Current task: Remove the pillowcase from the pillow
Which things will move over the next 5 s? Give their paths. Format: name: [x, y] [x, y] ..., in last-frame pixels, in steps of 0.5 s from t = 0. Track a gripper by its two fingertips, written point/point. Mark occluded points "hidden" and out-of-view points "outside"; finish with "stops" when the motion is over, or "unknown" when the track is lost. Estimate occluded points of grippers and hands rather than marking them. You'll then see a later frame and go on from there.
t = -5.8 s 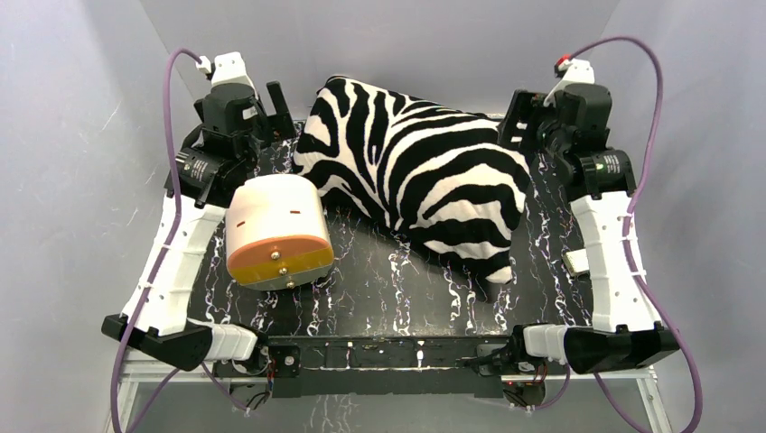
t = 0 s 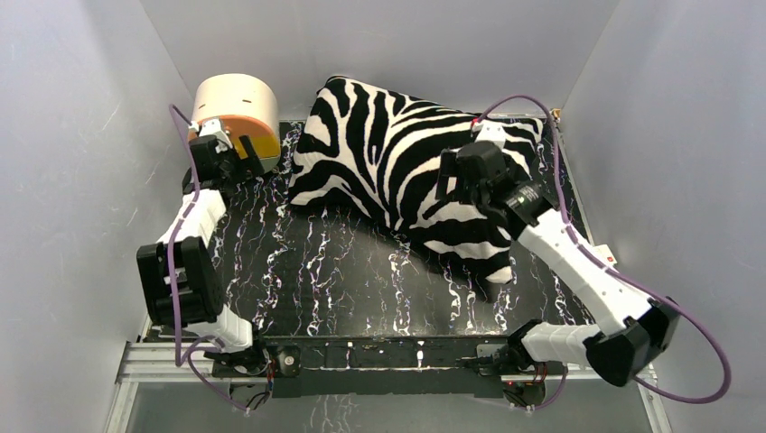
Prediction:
zebra and grey pillowcase: [413, 171] [413, 172] [413, 176] [405, 190] [405, 191] [392, 205] [383, 215] [383, 215] [400, 206] [418, 196] [432, 187]
robot's left gripper: [228, 172]/[259, 161] [250, 184]/[278, 173] [279, 205]/[300, 196] [291, 212]/[310, 205] [315, 233]/[336, 229] [320, 238]/[341, 232] [329, 240]/[351, 235] [308, 244]/[337, 240] [324, 255]/[348, 249] [367, 243]/[392, 242] [357, 235]/[386, 232]
robot's right gripper: [442, 184]/[479, 186] [519, 154]/[547, 174] [488, 198]/[488, 198] [491, 194]/[517, 207] [473, 142]/[500, 155] [445, 193]/[446, 193] [454, 199]/[485, 204] [432, 206]/[450, 220] [440, 204]/[440, 204] [459, 179]/[459, 179] [422, 187]/[422, 187]

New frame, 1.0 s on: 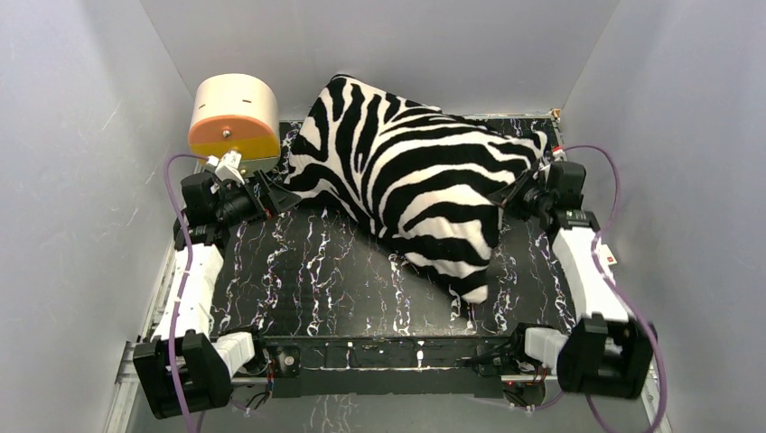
zebra and grey pillowcase: [413, 177] [405, 191] [405, 191] [391, 206] [383, 215] [383, 215] [401, 205] [419, 195] [429, 188] [392, 208] [366, 232]
robot's left gripper: [279, 205]/[300, 196] [291, 212]/[311, 205] [315, 233]/[336, 229] [320, 238]/[341, 232] [329, 240]/[351, 235] [308, 244]/[337, 240] [324, 255]/[348, 249] [367, 243]/[392, 242] [357, 235]/[386, 232] [276, 234]/[310, 221] [286, 230]/[320, 221]
robot's right gripper: [488, 198]/[488, 198] [491, 194]/[518, 206] [473, 143]/[500, 155] [445, 193]/[446, 193] [454, 199]/[485, 204] [432, 206]/[450, 220] [440, 204]/[440, 204] [459, 178]/[459, 178] [421, 187]/[421, 187] [365, 223]/[365, 222] [357, 228]/[366, 223]

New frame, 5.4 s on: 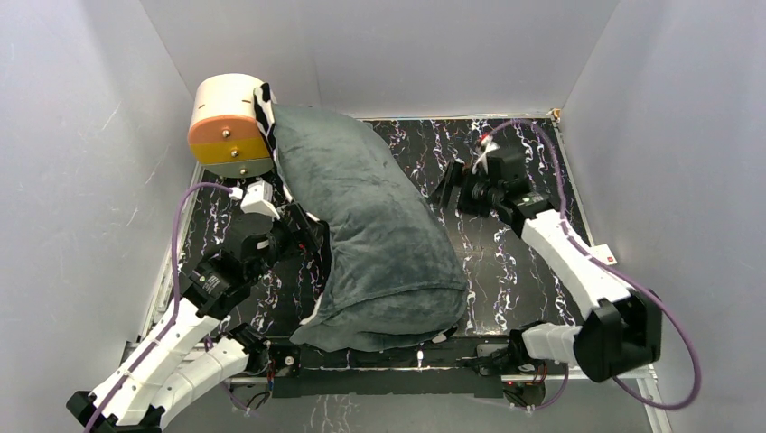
zebra and grey pillowcase: [364, 232] [377, 233] [406, 232] [423, 229] [423, 228] [423, 227] [427, 218] [431, 212] stops
robot's left gripper: [295, 234]/[325, 226] [305, 237]/[335, 231] [336, 231]/[368, 230] [305, 186]/[338, 177] [286, 234]/[317, 222] [279, 235]/[310, 222] [278, 243]/[309, 231] [296, 252]/[322, 240] [315, 256]/[336, 244] [362, 249]/[379, 245] [366, 254]/[367, 254]
robot's right gripper: [426, 200]/[453, 207] [427, 218]/[427, 218] [459, 217]/[459, 217] [445, 224]/[464, 228] [404, 230]/[419, 222] [373, 261]/[392, 247] [375, 222]/[377, 221] [367, 227]/[386, 217] [379, 221]/[379, 221] [388, 228]/[388, 228] [394, 226]/[394, 226]

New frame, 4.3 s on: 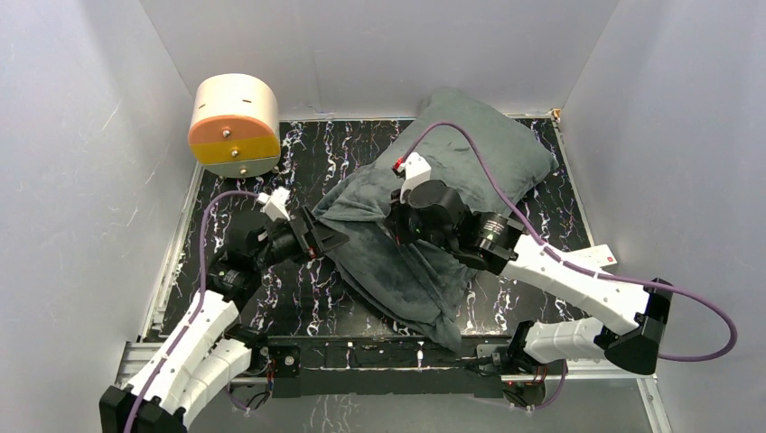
zebra and grey pillowcase: [434, 212] [434, 213] [433, 214] [433, 214] [433, 215] [430, 217] [424, 219] [421, 220] [424, 220] [432, 220] [434, 219]
robot's left gripper: [331, 247]/[348, 237] [363, 248]/[376, 245] [355, 260]/[356, 260] [329, 272]/[346, 266] [338, 245]/[358, 241] [326, 254]/[327, 253] [328, 266]/[329, 266] [327, 264]/[329, 264] [327, 263]/[328, 262] [322, 262]/[332, 258] [319, 232]/[341, 230]
robot's right gripper: [385, 220]/[385, 220] [388, 233]/[388, 233] [405, 213]/[405, 213] [409, 220]/[409, 220] [406, 222]/[406, 222] [417, 204]/[417, 204] [389, 220]/[393, 217] [327, 218]/[339, 203] [351, 193]/[351, 193] [379, 195]/[379, 195] [379, 196]/[379, 196]

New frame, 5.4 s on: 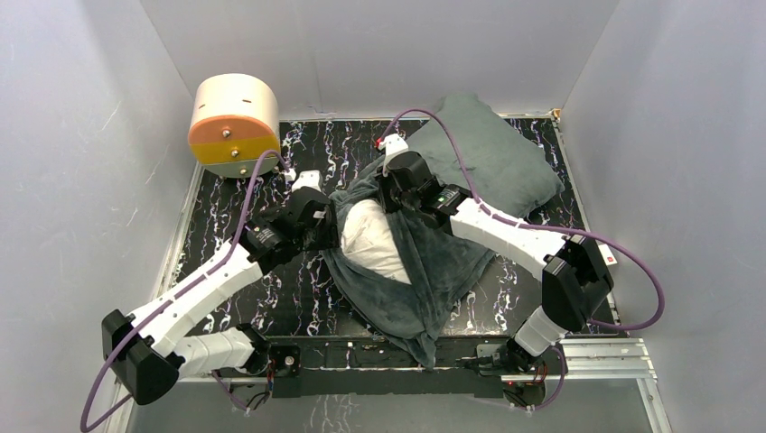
robot's left gripper: [317, 234]/[337, 233] [329, 231]/[331, 230] [314, 236]/[316, 235] [312, 235]/[313, 234] [313, 234]/[314, 233] [302, 242]/[318, 233] [311, 266]/[326, 251] [341, 265]/[345, 262] [335, 265]/[336, 264] stops
robot's right gripper: [378, 196]/[378, 196] [381, 195]/[381, 195] [381, 195]/[381, 195] [356, 183]/[371, 170] [333, 245]/[344, 224] [343, 221]/[343, 221] [334, 216]/[334, 216] [338, 214]/[338, 214] [350, 211]/[351, 210] [362, 231]/[374, 221] [385, 250]/[385, 250]

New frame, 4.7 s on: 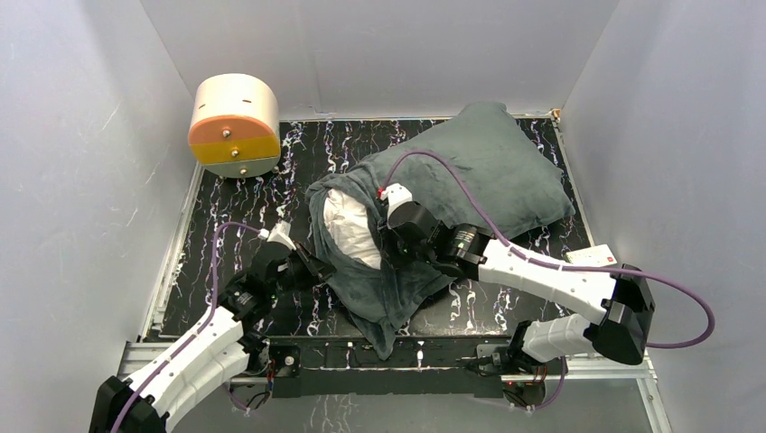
robot's right gripper: [382, 252]/[384, 251] [445, 236]/[445, 236] [434, 243]/[434, 243] [433, 242]/[433, 242] [427, 237]/[430, 237] [378, 230]/[391, 224] [338, 258]/[361, 240] [359, 240]/[367, 234] [375, 208]/[375, 208] [376, 221]/[376, 221] [358, 268]/[374, 255]

